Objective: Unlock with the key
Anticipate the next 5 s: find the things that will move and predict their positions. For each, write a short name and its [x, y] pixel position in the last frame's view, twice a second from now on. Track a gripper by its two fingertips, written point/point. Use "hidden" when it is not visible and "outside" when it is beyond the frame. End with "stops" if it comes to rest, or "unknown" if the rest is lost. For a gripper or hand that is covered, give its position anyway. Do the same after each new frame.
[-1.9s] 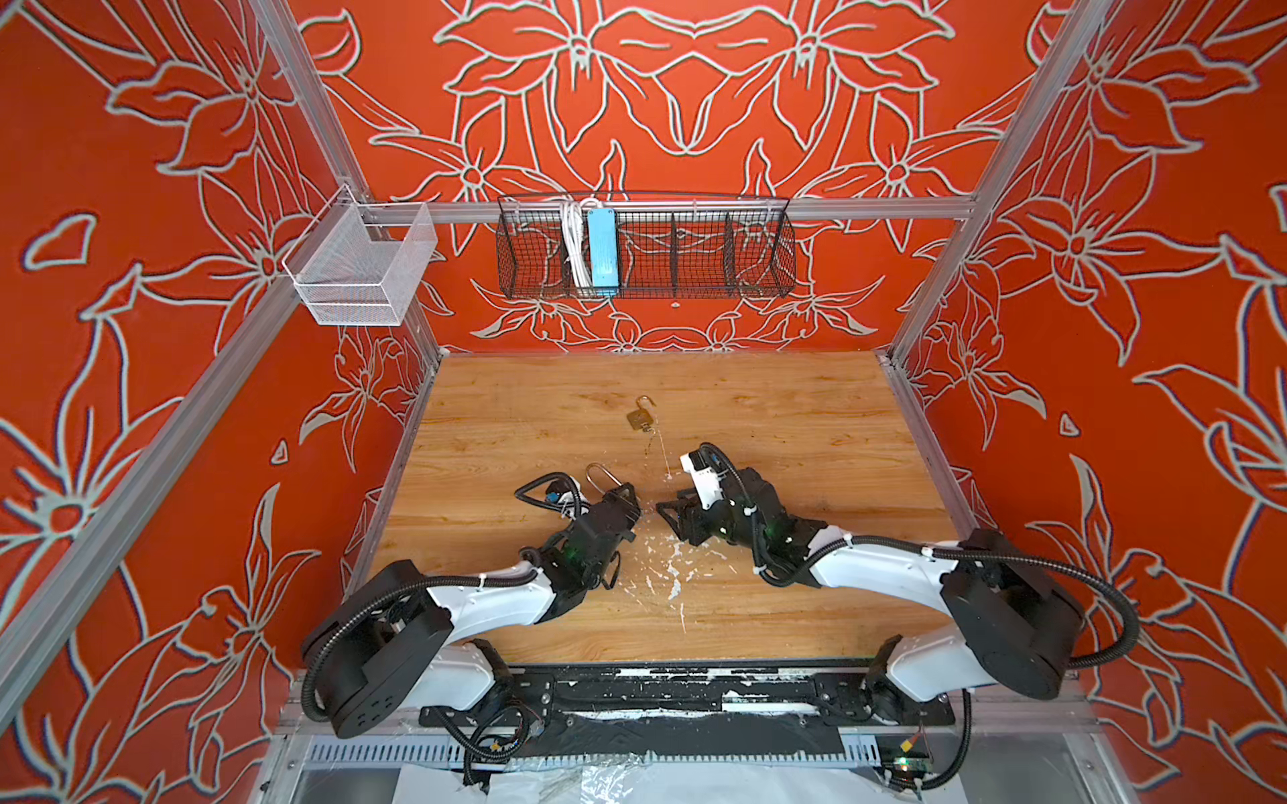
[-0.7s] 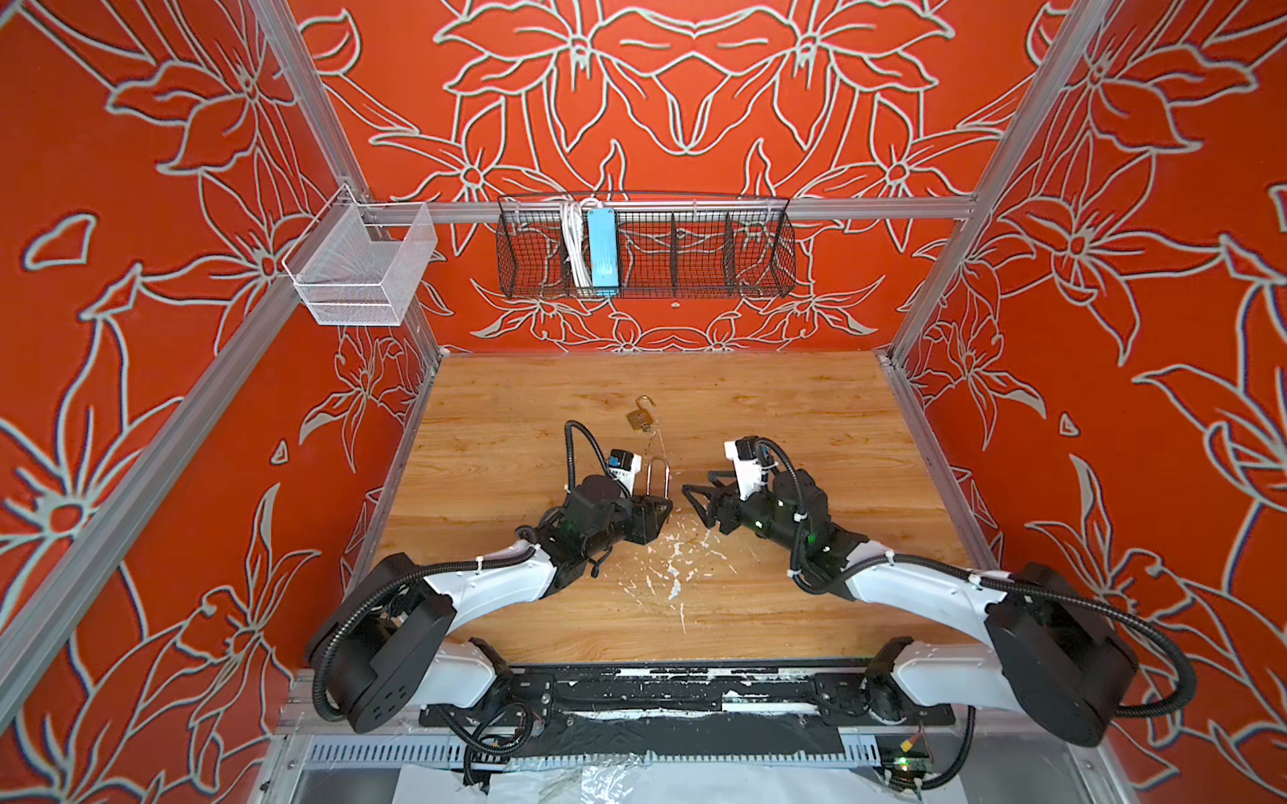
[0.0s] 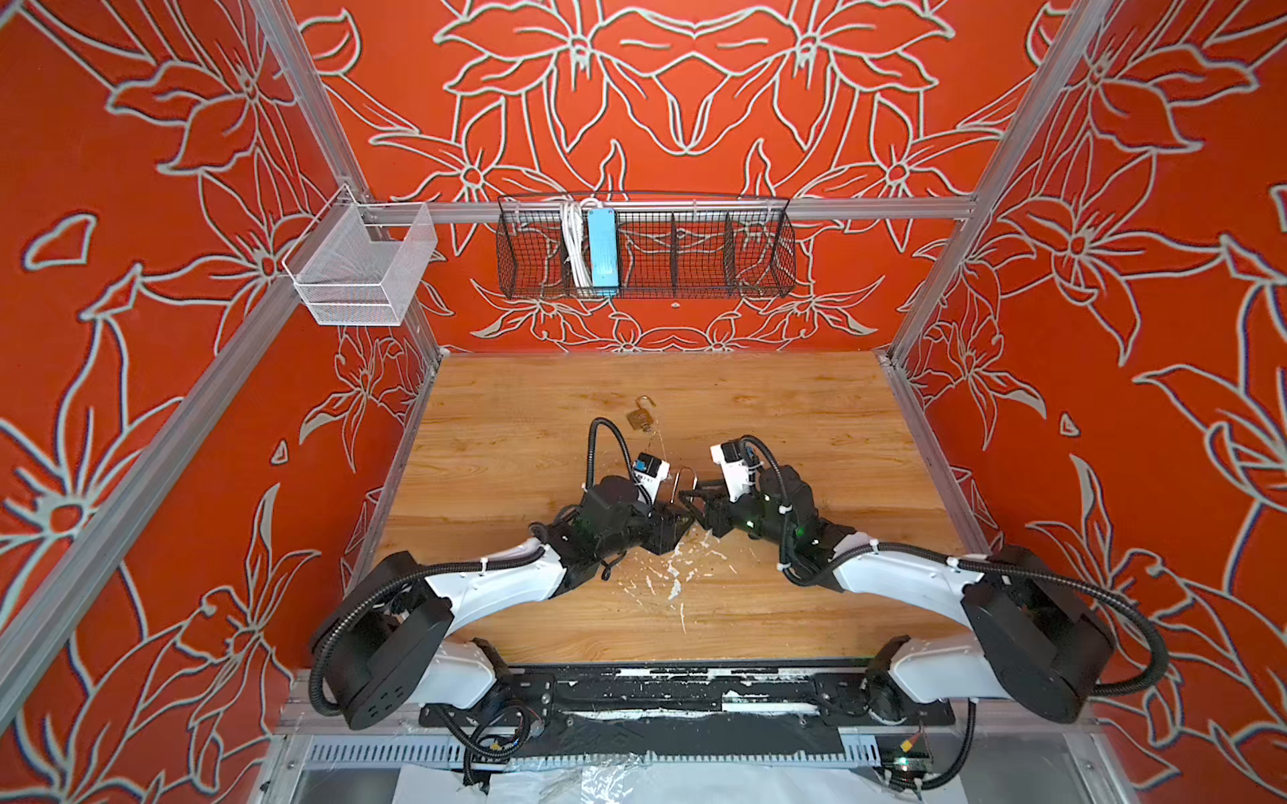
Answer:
brass padlock with long shackle: [680, 498] [680, 500] [684, 500] [707, 496] [720, 498] [712, 507] [706, 515] [701, 521] stops
robot's left gripper: [670, 508]/[693, 517] [671, 509]/[694, 519] [671, 507]/[694, 517] [667, 491]/[701, 513] [657, 500]/[686, 540] [672, 509]/[692, 556] [673, 507]/[692, 551] [687, 514]/[701, 552] [698, 528]/[705, 557] [705, 537]/[707, 547] [704, 532]/[706, 541]
robot's right gripper: [681, 493]/[695, 485] [684, 491]/[688, 489] [684, 491]/[686, 489] [714, 478]/[716, 476] [723, 489]/[725, 487] [714, 498]/[716, 495] [710, 505]/[711, 502] [705, 514]/[706, 511] stops

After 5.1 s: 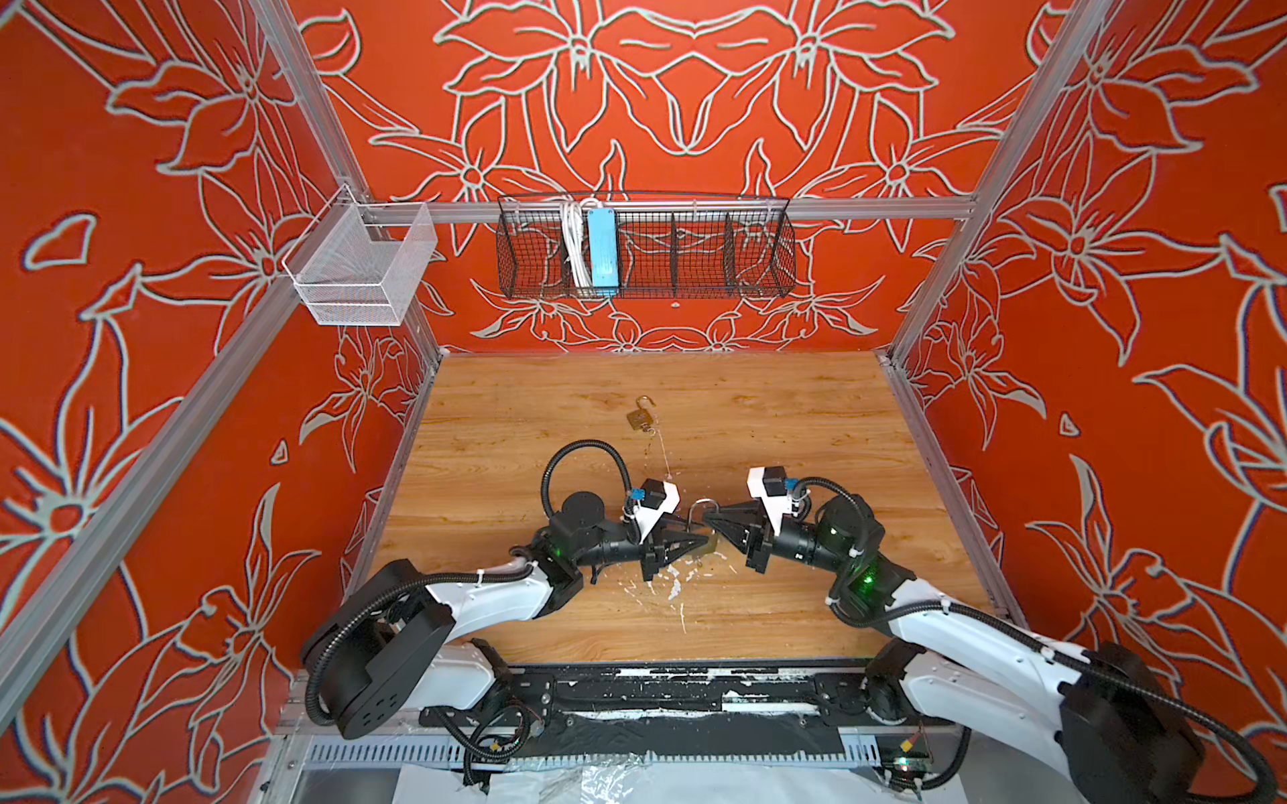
brass padlock with long shackle: [700, 529] [684, 521] [681, 517] [680, 517] [678, 517] [690, 515] [693, 513] [692, 514] [652, 483] [613, 464] [608, 464]
robot's left gripper: [703, 531]/[705, 539] [690, 521]/[694, 528] [685, 512]/[689, 519] [689, 518]/[694, 524] [683, 515]/[688, 522] [687, 504]/[703, 524] [695, 512]/[708, 530] [701, 521]/[703, 525] [671, 500]/[676, 504] [616, 481]/[621, 480] [611, 477]/[617, 475]
robot's right gripper: [705, 514]/[706, 511] [705, 510]/[724, 481] [702, 498]/[721, 478] [690, 496]/[697, 489] [689, 494]/[692, 491] [704, 492]/[707, 490] [709, 488]/[712, 486] [708, 491]/[711, 489] [706, 485]/[748, 466] [707, 485]/[750, 467] [695, 495]/[734, 470]

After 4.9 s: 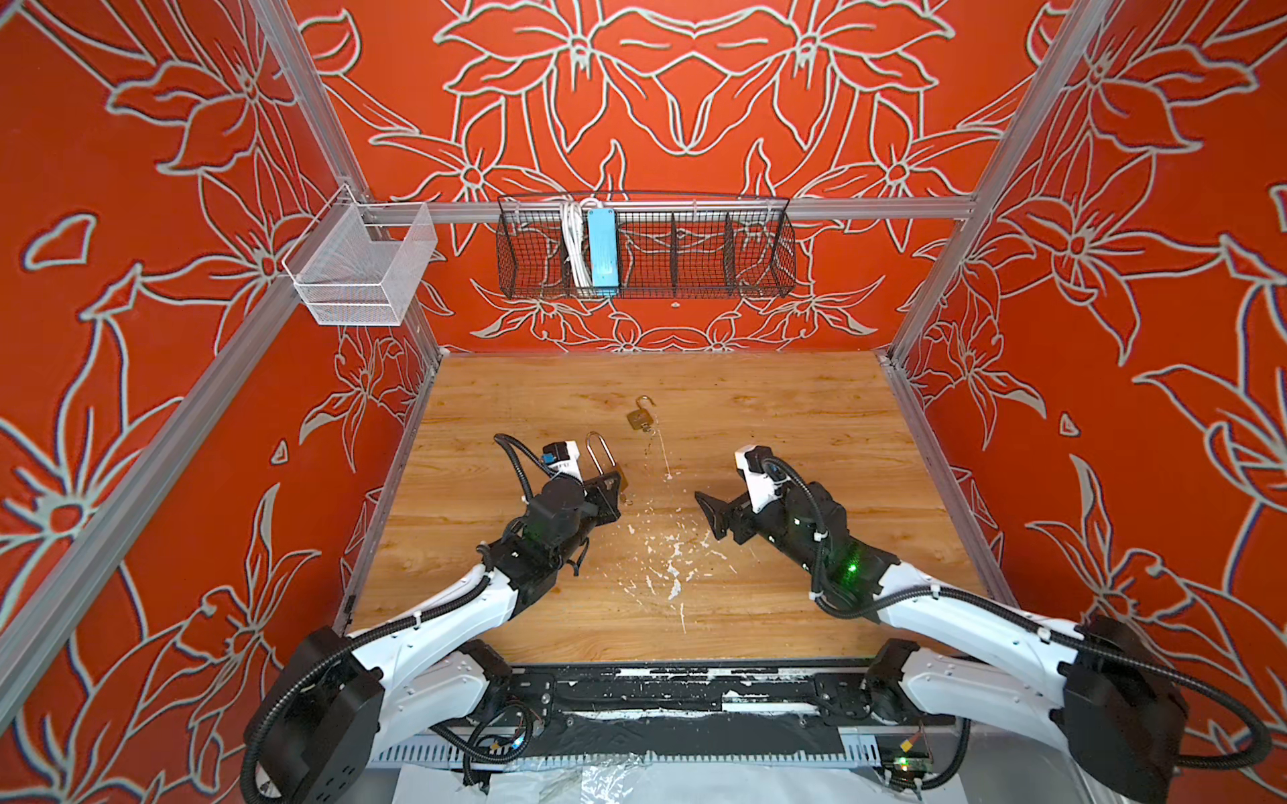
brass padlock with long shackle: [605, 462] [619, 470] [623, 472] [627, 475] [629, 476] stops
robot's left gripper: [610, 476]/[616, 475] [624, 483]/[629, 480] [634, 488]/[638, 484] [637, 490]/[641, 487] stops
robot's right gripper: [697, 493]/[737, 469] [692, 503]/[722, 476] [656, 524]/[678, 498] [656, 521]/[674, 501] [652, 520]/[665, 505] stops

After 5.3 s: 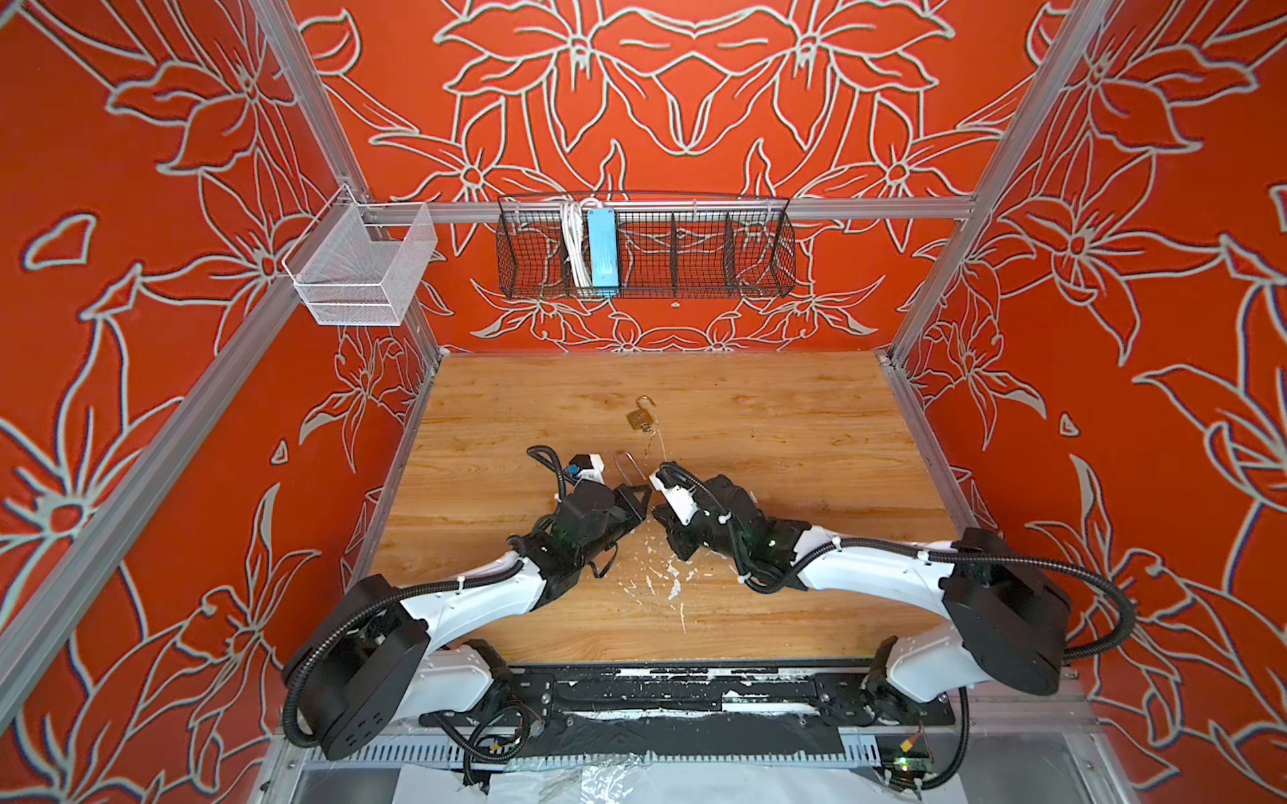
brass padlock with long shackle: [637, 480] [631, 474] [631, 474] [626, 472] [640, 477] [662, 491] [672, 496] [677, 498] [684, 504] stops
robot's left gripper: [644, 492]/[648, 489] [643, 492]/[648, 489] [643, 492]/[648, 489] [632, 481]/[637, 479] [648, 493]/[654, 496] [666, 514]/[671, 517] [674, 516]/[679, 520] [679, 517]/[683, 521] [684, 522]/[688, 527] [696, 536]/[699, 542] [692, 522]/[697, 527]
robot's right gripper: [653, 514]/[657, 511] [653, 514]/[656, 511] [651, 516]/[659, 508] [660, 514]/[692, 489] [688, 493]/[726, 473] [692, 493]/[728, 471] [679, 511]/[706, 482] [673, 514]/[700, 486] [688, 493]/[721, 471] [693, 495]/[727, 473] [701, 488]/[739, 473]

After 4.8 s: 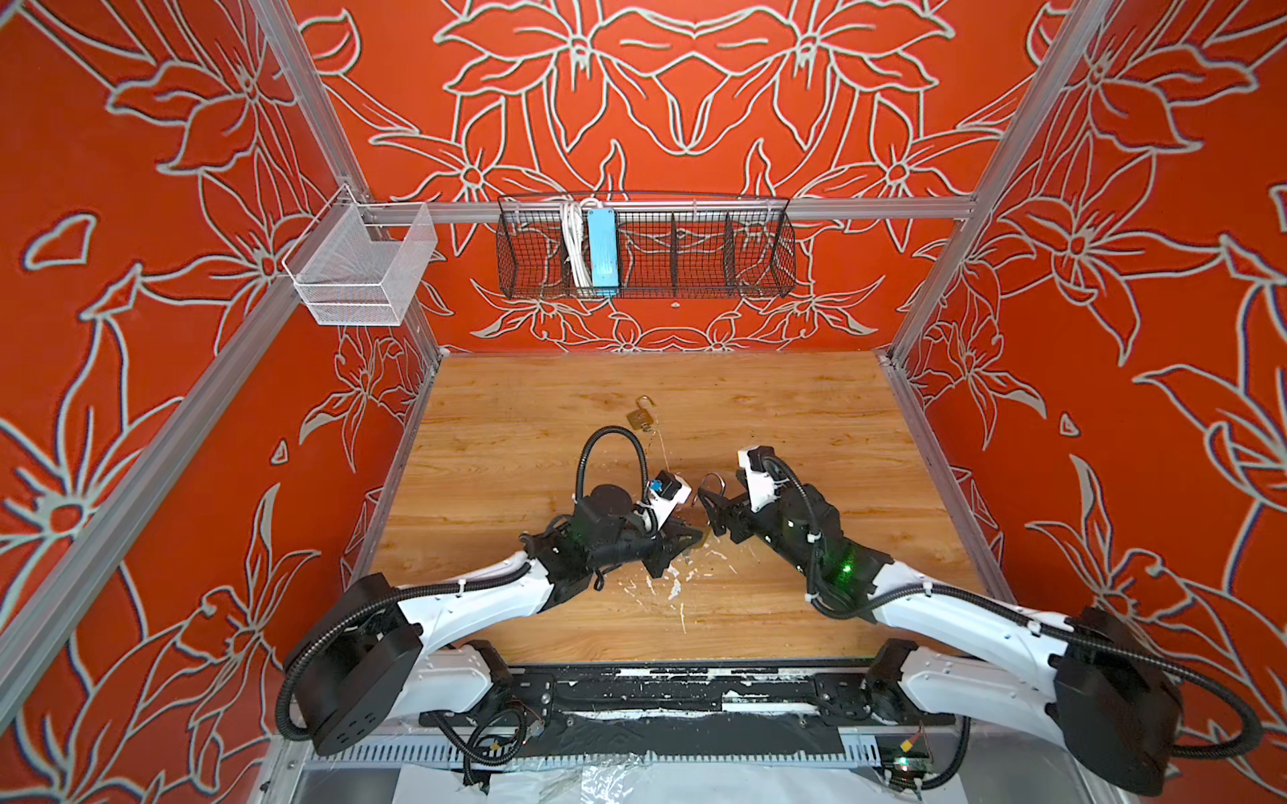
brass padlock with long shackle: [698, 509] [688, 500] [708, 513] [714, 529] [699, 517] [697, 518] [701, 523] [708, 524] [708, 517] [705, 511] [698, 507]
robot's right gripper: [700, 490]/[737, 473] [712, 488]/[754, 470] [729, 478]/[768, 468] [710, 492]/[733, 465] [714, 497]/[735, 466] [714, 499]/[734, 467] [710, 503]/[729, 470] [703, 510]/[721, 477] [709, 496]/[736, 471] [715, 491]/[747, 470] [716, 489]/[749, 469]

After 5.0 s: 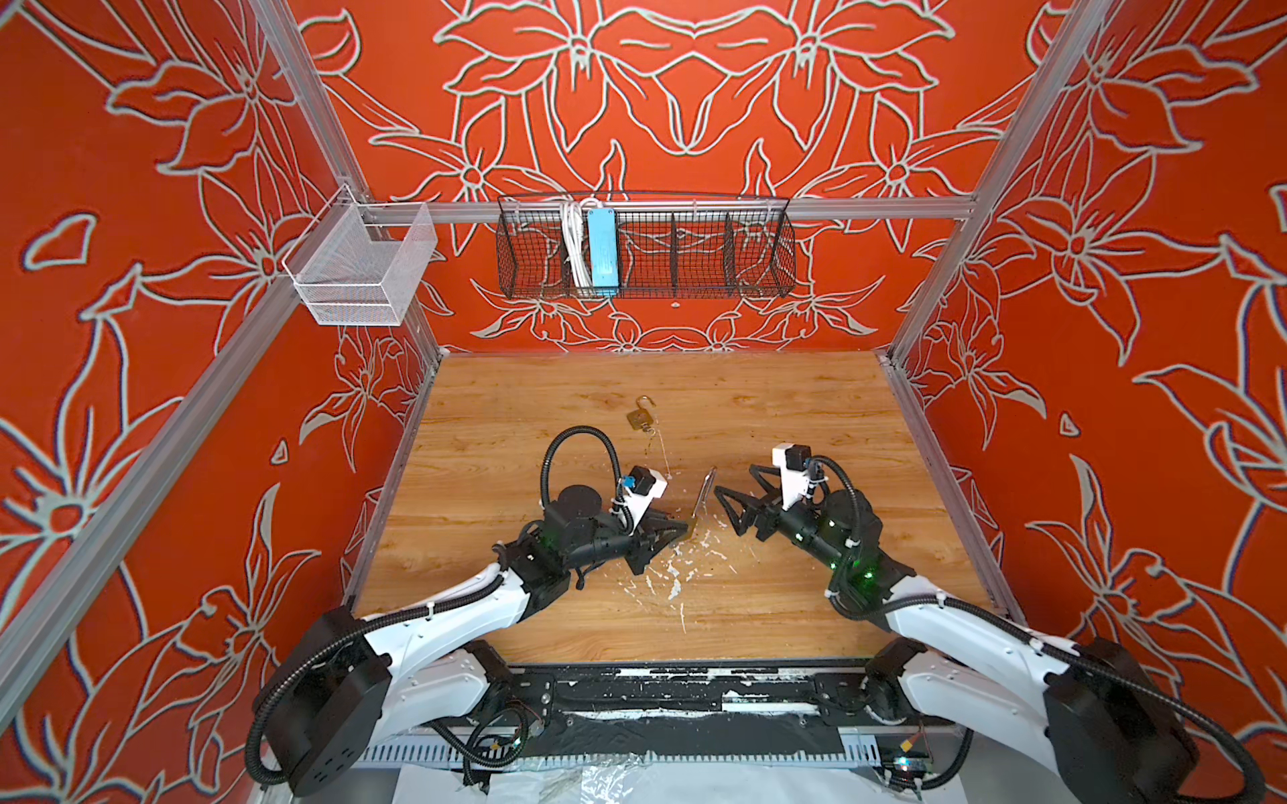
brass padlock with long shackle: [698, 507] [708, 515] [708, 515] [707, 517] [695, 508] [682, 498] [652, 477] [656, 482] [642, 461] [605, 416] [594, 416]
robot's left gripper: [681, 522]/[685, 527] [693, 535]/[696, 541] [683, 522]/[687, 528] [693, 539]/[696, 545] [685, 527]/[689, 533] [663, 507]/[668, 512] [634, 490]/[640, 492] [644, 497]/[650, 499] [625, 469]/[630, 469] [599, 427]/[603, 424] [587, 427]/[589, 423]
robot's right gripper: [716, 489]/[749, 469] [709, 492]/[741, 472] [711, 490]/[741, 466] [704, 498]/[731, 471] [708, 479]/[745, 467] [710, 478]/[749, 469] [744, 482]/[786, 470] [687, 514]/[719, 484] [689, 503]/[725, 471] stops

